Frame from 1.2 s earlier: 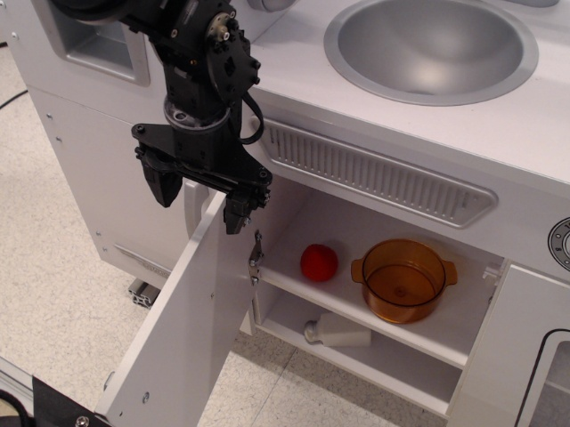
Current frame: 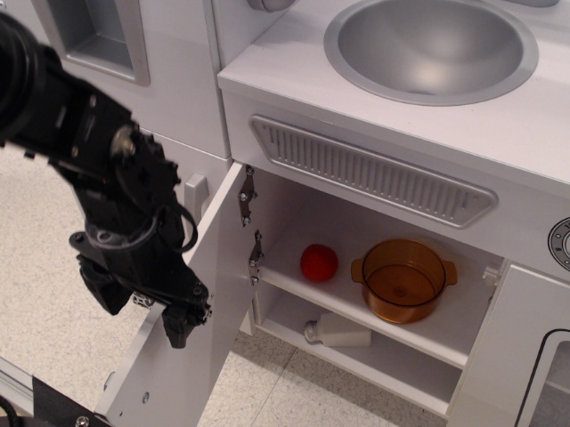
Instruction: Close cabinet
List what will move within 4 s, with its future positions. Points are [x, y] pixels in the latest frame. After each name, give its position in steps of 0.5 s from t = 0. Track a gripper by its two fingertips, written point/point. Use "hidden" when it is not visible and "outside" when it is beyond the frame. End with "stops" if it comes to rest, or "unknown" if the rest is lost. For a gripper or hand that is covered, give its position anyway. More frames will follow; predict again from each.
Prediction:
white cabinet door with gray handle: [189, 340] [231, 338] [273, 336] [289, 336] [287, 336] [285, 337] [309, 317] [340, 291] [361, 272]
black robot gripper: [114, 314]/[178, 347] [179, 315]/[249, 343] [245, 316]/[321, 340] [251, 322]/[325, 347] [217, 331]/[285, 361] [183, 341]/[244, 375] [226, 334]/[287, 367] [288, 324]/[351, 352] [330, 314]/[393, 341]

